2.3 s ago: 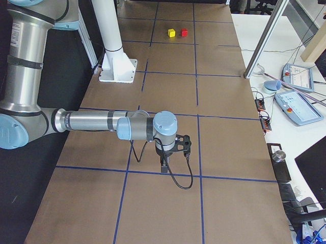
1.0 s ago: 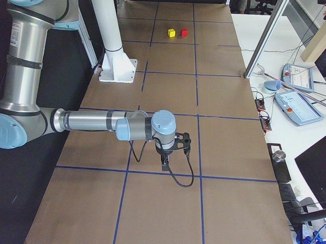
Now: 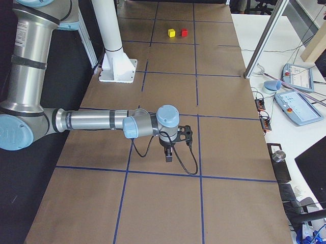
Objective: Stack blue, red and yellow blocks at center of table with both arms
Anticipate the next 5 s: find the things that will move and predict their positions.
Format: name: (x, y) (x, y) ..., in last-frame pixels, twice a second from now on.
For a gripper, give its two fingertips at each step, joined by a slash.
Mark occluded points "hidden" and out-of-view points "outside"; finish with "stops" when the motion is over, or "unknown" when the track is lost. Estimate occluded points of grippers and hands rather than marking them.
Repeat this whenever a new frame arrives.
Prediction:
blue block: hidden hidden hidden (171, 127) (174, 116) (177, 104) (178, 93) (176, 82) (175, 71) stops
robot's right gripper: (167, 142)/(168, 158) (169, 125)/(170, 140) (169, 119)/(170, 132) (170, 122)/(171, 135) (169, 125)/(170, 135) (175, 107)/(176, 114) (177, 77)/(176, 82) (178, 67)/(176, 72) (176, 68)/(174, 72) (175, 68)/(174, 73) (177, 63)/(176, 72)

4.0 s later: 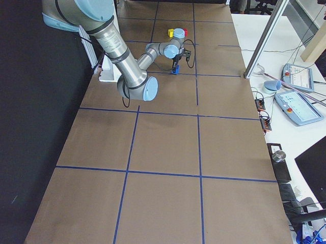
robot's left gripper: outside outside outside outside/(175, 3) (179, 11)/(179, 15) (182, 21)/(184, 26) (183, 24)/(184, 29) (183, 27)/(185, 32) (182, 29)/(183, 34) (182, 32)/(183, 35) (188, 34)/(189, 36)
robot's right gripper: (176, 68)/(174, 72) (175, 68)/(174, 73) (177, 63)/(176, 72) (184, 61)/(183, 70) (181, 75)/(181, 86) (179, 82)/(179, 93) stops

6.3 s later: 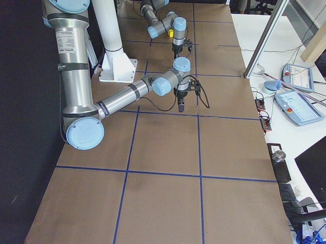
robot's left gripper: (175, 62)/(175, 66) (175, 62)/(175, 67) (174, 63)/(174, 67) (173, 63)/(173, 68) (173, 63)/(173, 68) (173, 64)/(173, 68) (173, 64)/(173, 68) (173, 64)/(172, 69) (174, 60)/(173, 68) (178, 47)/(177, 53) (172, 30)/(170, 36)

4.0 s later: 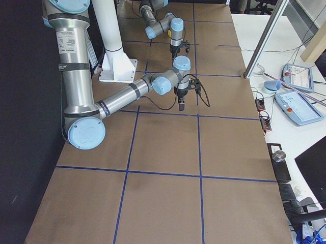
yellow block: (171, 33) (171, 33) (171, 33) (171, 33) (171, 33) (171, 33) (171, 33) (171, 33) (173, 35) (175, 36) (176, 40)
robot's left gripper: (174, 60)/(173, 68) (178, 47)/(177, 53) (172, 30)/(170, 36) (168, 22)/(167, 28) (168, 26)/(169, 31) (168, 27)/(171, 32) (169, 28)/(172, 33) (170, 29)/(172, 34) (170, 30)/(172, 35) (171, 34)/(172, 37) (175, 39)/(177, 42)

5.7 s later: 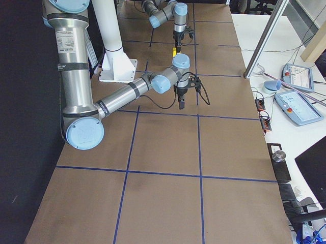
yellow block: (176, 52) (176, 55) (175, 58) stops
robot's left gripper: (176, 53)/(177, 56) (176, 57)/(177, 61) (176, 59)/(176, 63) (175, 59)/(176, 63) (175, 59)/(176, 63) (175, 58)/(176, 63) (176, 57)/(177, 63) (178, 46)/(178, 52) (177, 28)/(175, 33) (180, 10)/(176, 15) outside/(176, 1)
robot's right gripper: (180, 97)/(181, 108) (180, 97)/(181, 109) (179, 97)/(181, 109) (179, 97)/(181, 109) (180, 97)/(181, 109) (180, 98)/(181, 109) (180, 98)/(181, 109) (181, 98)/(182, 110) (184, 111)/(188, 123) (184, 126)/(189, 140) (176, 137)/(181, 154)

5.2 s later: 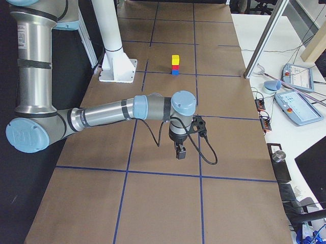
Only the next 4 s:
robot's right gripper: (173, 140)/(178, 157) (162, 149)/(166, 167) (159, 152)/(163, 169) (159, 151)/(163, 169) (161, 150)/(165, 168) (159, 150)/(164, 168) stops

